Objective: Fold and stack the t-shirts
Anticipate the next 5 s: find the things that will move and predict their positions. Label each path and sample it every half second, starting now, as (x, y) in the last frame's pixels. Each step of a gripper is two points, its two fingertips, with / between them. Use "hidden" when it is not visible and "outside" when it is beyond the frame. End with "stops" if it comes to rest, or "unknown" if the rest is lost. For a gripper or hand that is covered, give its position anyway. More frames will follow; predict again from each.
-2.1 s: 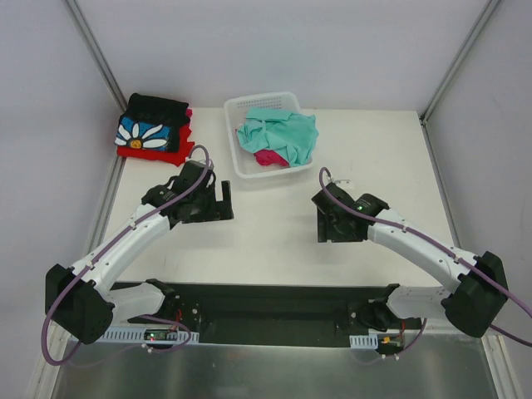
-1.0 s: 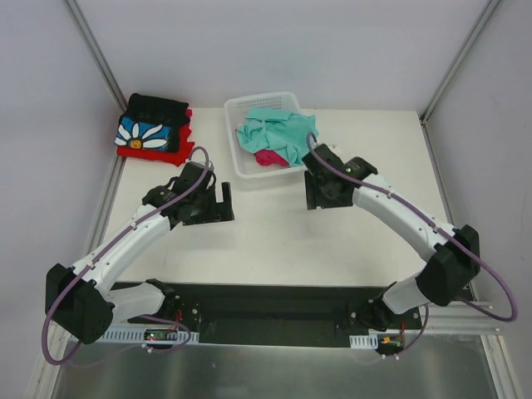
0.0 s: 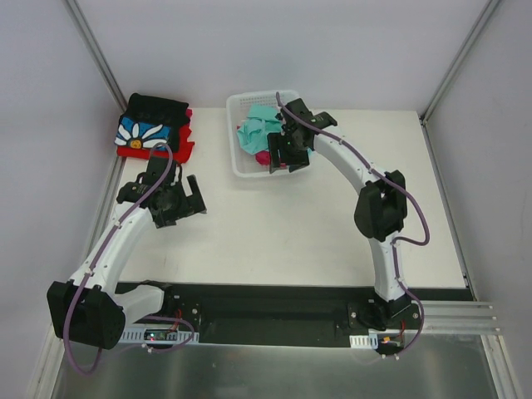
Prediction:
white plastic basket: (268, 134) (268, 134) (277, 148) (292, 169) (306, 176) (308, 177) (308, 177) (312, 176) (335, 163) (375, 149) (403, 140)
teal t-shirt: (278, 133) (278, 133) (282, 147) (297, 168) (313, 174) (317, 175) (318, 173) (321, 170) (343, 157) (382, 145) (411, 137)
magenta t-shirt: (265, 146) (265, 146) (271, 159) (284, 180) (299, 185) (301, 186) (301, 186) (305, 185) (329, 173) hidden hidden
robot's left gripper: (175, 222)/(204, 211) (176, 223)/(205, 213) (176, 221)/(205, 212) (178, 221)/(207, 212) (178, 221)/(206, 211) (174, 221)/(203, 211) (161, 223)/(188, 208) (163, 224)/(190, 210) stops
robot's right gripper: (272, 172)/(290, 171) (272, 166)/(289, 165) (277, 188)/(294, 189) (312, 200)/(332, 201) (336, 200)/(356, 203) (278, 200)/(299, 193) (260, 235)/(279, 227) (247, 222)/(265, 215) (272, 199)/(290, 196) (302, 170)/(319, 171) (337, 162)/(354, 167)

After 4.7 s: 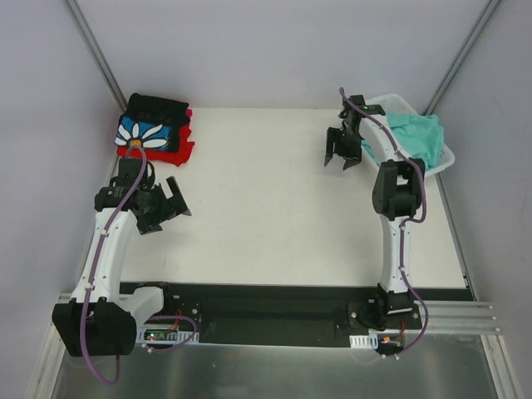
white plastic basket: (397, 143) (408, 137) (408, 137) (408, 137) (408, 137) (408, 137) (404, 137) (399, 135) stops
teal t-shirt: (406, 140) (416, 135) (416, 135) (416, 135) (416, 135) (416, 135) (415, 136) (411, 135) stops
magenta t-shirt: hidden hidden hidden (399, 145) (399, 145) (399, 145) (395, 145) (390, 145) (388, 144) (388, 144) hidden
robot's right gripper: (326, 165)/(344, 169) (330, 172)/(347, 176) (349, 170)/(371, 173) (383, 182)/(404, 190) (388, 156)/(406, 164) (382, 164)/(400, 170) (375, 165)/(392, 171) (348, 151)/(366, 157) (351, 158)/(369, 163) (345, 176)/(365, 179) (348, 193)/(367, 195)

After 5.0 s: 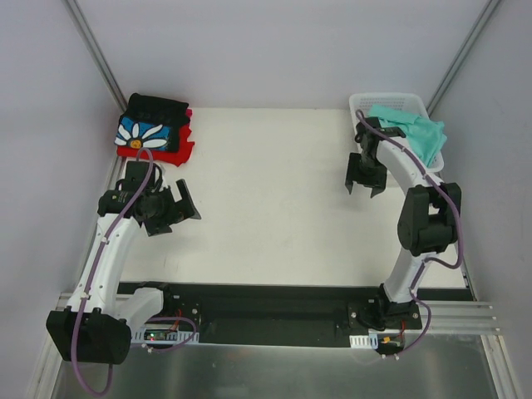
teal t-shirt: (409, 135) (409, 133) (409, 132) (409, 133) (408, 131) (409, 123) (409, 116) (383, 147) (309, 237) (299, 223) (303, 147)
robot's left gripper: (172, 229)/(200, 216) (172, 229)/(200, 217) (171, 229)/(199, 216) (174, 229)/(202, 216) (177, 230)/(204, 218) (179, 230)/(206, 218) (186, 231)/(214, 220) stops
robot's right gripper: (352, 192)/(371, 195) (356, 182)/(374, 186) (358, 172)/(375, 177) (371, 144)/(389, 149) (369, 138)/(386, 142) (385, 134)/(386, 134) (413, 94)/(413, 94) (401, 95)/(401, 95) (326, 177)/(326, 177) (309, 143)/(309, 143) (309, 97)/(309, 97)

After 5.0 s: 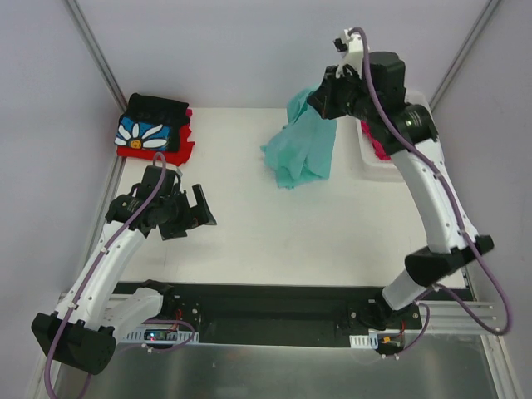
teal t-shirt: (303, 141) (289, 251) (305, 248) (295, 240) (296, 218) stops
robot's right gripper: (310, 99)/(310, 99) (302, 211)/(302, 211) (303, 157)/(303, 157) (292, 155)/(292, 155) (308, 132)/(308, 132) (289, 182)/(308, 176) (284, 237)/(296, 232) (266, 238)/(276, 234) (273, 231)/(283, 228) (278, 238)/(289, 234) (275, 240)/(284, 236)

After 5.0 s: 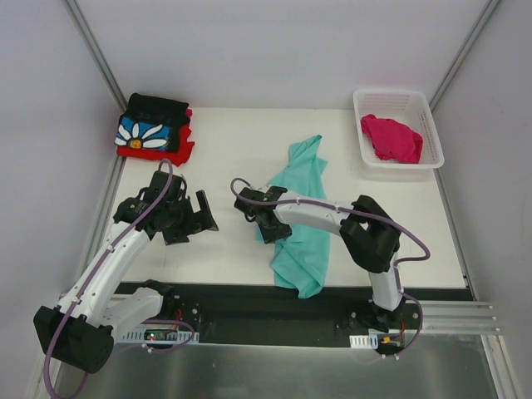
teal t-shirt: (296, 217) (297, 217) (298, 217) (298, 217) (298, 217) (299, 218) (307, 212) (324, 195) stops
robot's left gripper: (189, 239)/(217, 228) (189, 239)/(217, 228) (189, 239)/(217, 228) (189, 240)/(217, 230) (189, 240)/(217, 230) (192, 241)/(220, 231) (210, 247)/(239, 243) (244, 251)/(273, 255) (285, 256)/(312, 267) (280, 248)/(306, 257) (282, 248)/(307, 255)
robot's right gripper: (275, 240)/(284, 237) (281, 239)/(283, 238) (281, 233)/(283, 232) (281, 231)/(282, 231) (279, 230)/(280, 229) (284, 208)/(284, 208) (337, 125)/(337, 125) (367, 113)/(367, 113) (361, 123)/(361, 123) stops

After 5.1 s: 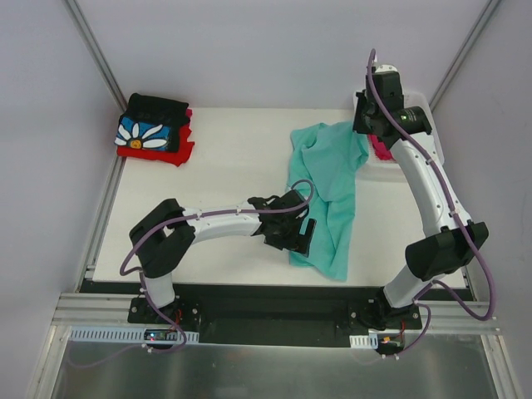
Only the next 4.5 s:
teal t-shirt: (325, 195) (325, 195) (325, 196) (324, 196) (324, 196) (304, 193) (286, 190) (283, 192) (279, 188) (275, 176)
robot's left gripper: (284, 248)/(308, 255) (274, 245)/(295, 249) (275, 242)/(291, 245) (288, 242)/(301, 244) (294, 243)/(295, 244) (266, 223)/(267, 223) (216, 202)/(217, 202) (213, 204)/(213, 204) (211, 194)/(212, 194) (226, 158)/(227, 158)
robot's right gripper: (361, 124)/(361, 124) (359, 124)/(359, 124) (357, 129)/(357, 129) (355, 129)/(355, 129) (355, 129)/(355, 129) (369, 139)/(369, 139) (391, 149)/(391, 149) (392, 150)/(392, 150) (361, 154)/(361, 154) (366, 156)/(366, 156)

